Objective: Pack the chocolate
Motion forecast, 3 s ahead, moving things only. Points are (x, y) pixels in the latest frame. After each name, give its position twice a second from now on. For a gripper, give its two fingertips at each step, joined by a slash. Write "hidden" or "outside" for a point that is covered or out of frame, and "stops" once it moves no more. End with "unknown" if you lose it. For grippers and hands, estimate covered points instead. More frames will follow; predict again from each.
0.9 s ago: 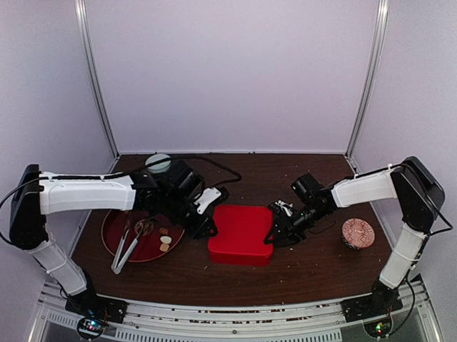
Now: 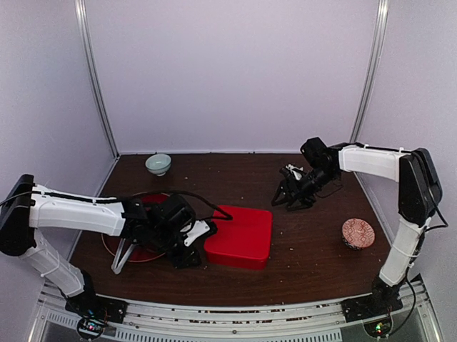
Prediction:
robot's left gripper: (195, 257)/(200, 263) (202, 254)/(207, 258) (205, 225)/(212, 228) (209, 231)/(214, 237) (203, 239)/(211, 248) (167, 178)/(190, 186) (122, 171)/(146, 168)
robot's right gripper: (273, 204)/(286, 210) (253, 209)/(263, 213) (268, 242)/(277, 246) (265, 242)/(274, 247) (259, 244)/(272, 250) (276, 184)/(294, 195) (311, 167)/(328, 177)

